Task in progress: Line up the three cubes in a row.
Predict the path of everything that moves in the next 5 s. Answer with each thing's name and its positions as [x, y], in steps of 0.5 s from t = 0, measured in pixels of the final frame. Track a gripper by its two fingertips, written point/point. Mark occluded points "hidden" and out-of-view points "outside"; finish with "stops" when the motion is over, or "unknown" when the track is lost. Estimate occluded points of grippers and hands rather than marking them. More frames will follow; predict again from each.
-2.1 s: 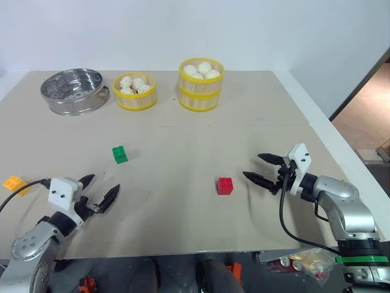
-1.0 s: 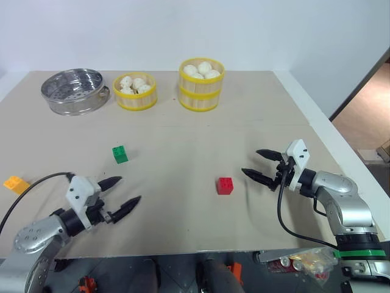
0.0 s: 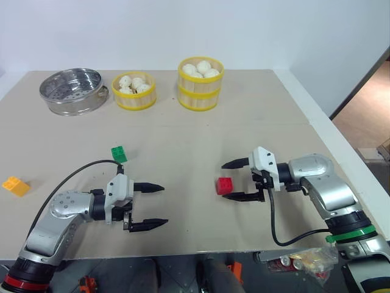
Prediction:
red toy cube: [225, 186] [225, 186] [208, 159] [197, 166] [193, 167] stops
green toy cube: [118, 154] [118, 154] [118, 154] [118, 154] [118, 154] [118, 154] [118, 154] [118, 154] [117, 154] [121, 153] [142, 159]
left gripper: [165, 189]/[169, 220] [163, 195]/[168, 226] [162, 191]/[168, 222] [149, 178]/[161, 203] [141, 170]/[156, 192] [121, 151]/[141, 169] [96, 136]/[115, 154] [108, 139]/[121, 157] [113, 143]/[123, 160] [118, 148]/[128, 160] [140, 155]/[148, 167]
right gripper: [221, 167]/[222, 196] [221, 178]/[221, 195] [205, 150]/[205, 165] [194, 158]/[194, 172] [190, 155]/[190, 171] [182, 137]/[183, 163] [181, 131]/[178, 159] [187, 124]/[181, 152] [191, 130]/[185, 158] stops

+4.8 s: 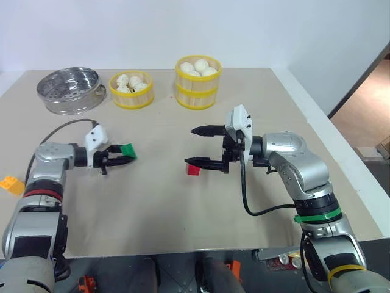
green toy cube: [129, 152] [162, 170] stops
left gripper: [126, 148]/[135, 159] [160, 165]/[168, 178] [161, 166]/[169, 178] [164, 164]/[168, 181] [159, 150]/[164, 174] [83, 117]/[109, 128] [13, 143]/[32, 143] [0, 158]/[18, 155] [0, 167]/[20, 161] [0, 176]/[21, 168] [2, 182]/[22, 174]
right gripper: [190, 131]/[184, 160] [190, 130]/[184, 159] [189, 135]/[184, 163] [189, 137]/[184, 166] [189, 138]/[184, 166] [188, 140]/[184, 168] [181, 142]/[178, 171] [181, 143]/[178, 172] [183, 143]/[180, 173] [185, 144]/[182, 173] [186, 145]/[183, 175]

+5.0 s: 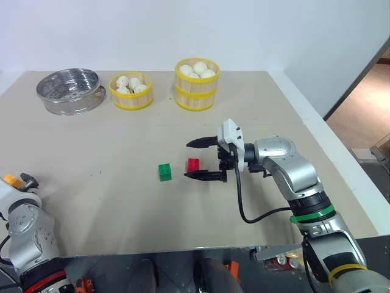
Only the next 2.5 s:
yellow toy cube: [14, 184] [8, 183] [99, 140] [126, 165] [130, 174] [129, 178]
left gripper: [2, 182]/[22, 174] [1, 185]/[15, 179] [90, 140]/[108, 144] [120, 162]/[131, 172] [128, 167]/[135, 183] [131, 168]/[135, 191]

